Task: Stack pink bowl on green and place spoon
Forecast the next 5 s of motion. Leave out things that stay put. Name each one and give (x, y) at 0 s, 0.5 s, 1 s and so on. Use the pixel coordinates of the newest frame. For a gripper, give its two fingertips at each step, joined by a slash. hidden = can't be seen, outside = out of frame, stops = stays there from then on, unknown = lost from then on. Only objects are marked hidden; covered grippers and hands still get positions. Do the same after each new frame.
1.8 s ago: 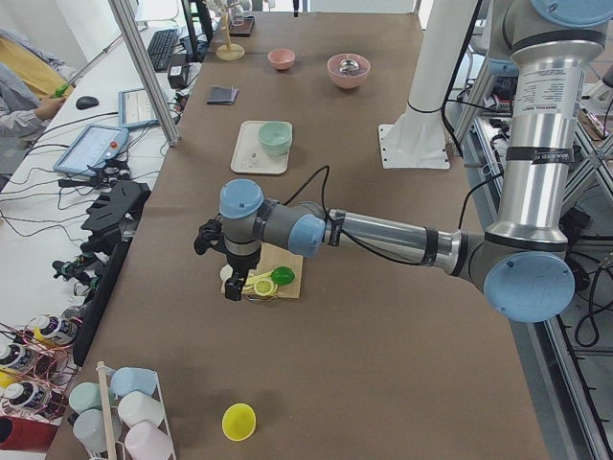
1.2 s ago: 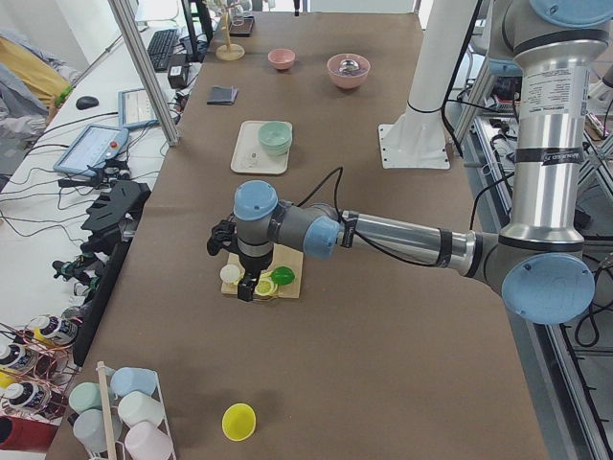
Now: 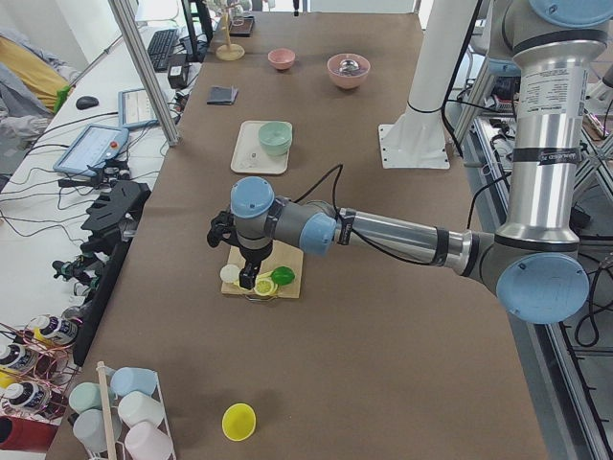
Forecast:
small pink bowl: (282, 58) (282, 58) (282, 58) (282, 58) (282, 58) (282, 58) (282, 58) (282, 58) (282, 58) (277, 65) (270, 74)
robot's left gripper: (251, 284)/(264, 256) (252, 284)/(265, 255) (252, 284)/(264, 255) (251, 283)/(264, 254) (251, 282)/(263, 253) (249, 284)/(261, 256) (248, 282)/(260, 253) (247, 282)/(259, 253) (246, 281)/(259, 253) (246, 279)/(258, 250) (251, 249)/(257, 223)
robot's right gripper: (297, 14)/(296, 6) (297, 14)/(297, 6) (298, 15)/(297, 7) (298, 17)/(297, 8) (298, 22)/(297, 13) (294, 27)/(292, 19) (284, 40)/(284, 32) (286, 51)/(286, 42) (287, 54)/(288, 49) (283, 51)/(283, 50) (272, 62)/(272, 62)

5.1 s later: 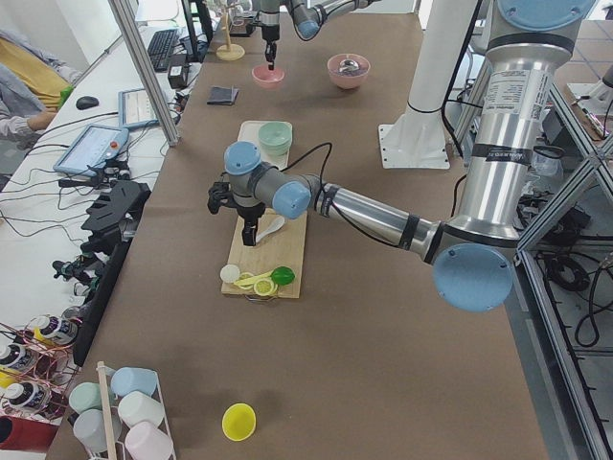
small pink bowl: (268, 76) (273, 95) (278, 112) (275, 118) (272, 123) (272, 127) stops
white spoon: (269, 229) (269, 229) (269, 229) (269, 229) (269, 229) (268, 226) (266, 221) (261, 200) (261, 154) (265, 140) (268, 139)
robot's left gripper: (252, 244)/(258, 219) (251, 238)/(256, 213) (255, 234)/(258, 211) (258, 235)/(260, 213) (264, 237)/(261, 216) (266, 242)/(262, 222) (266, 236)/(264, 230) (260, 207)/(260, 206) (258, 158)/(257, 157) (267, 134)/(266, 132) (267, 134)/(265, 124)
robot's right gripper: (271, 68)/(271, 68) (277, 91)/(278, 90) (282, 105)/(282, 104) (281, 112)/(282, 111) (278, 117)/(278, 117) (275, 116)/(278, 112) (271, 108)/(280, 102) (270, 92)/(279, 87) (276, 67)/(279, 61) (284, 46)/(284, 40) (287, 43)/(286, 37)

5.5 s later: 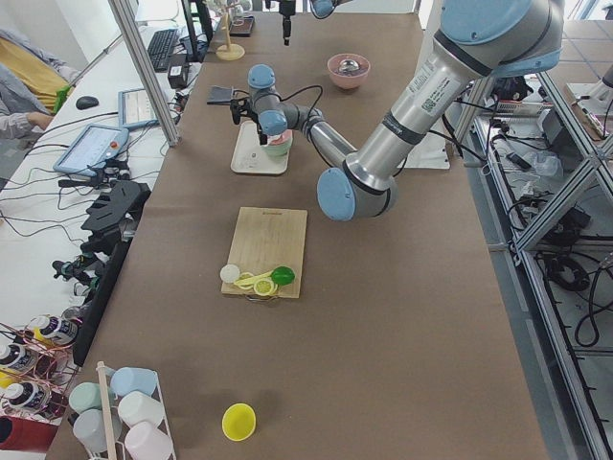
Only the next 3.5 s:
robot's left gripper: (262, 144)/(259, 124) (248, 168)/(249, 148) (225, 222)/(233, 199) (229, 278)/(241, 251) (235, 310)/(246, 279) (244, 308)/(253, 276) (243, 315)/(254, 283) (243, 315)/(254, 283)
robot's right gripper: (286, 44)/(285, 38) (287, 45)/(286, 38) (284, 30)/(284, 22) (292, 14)/(291, 5) (297, 15)/(297, 6) stops

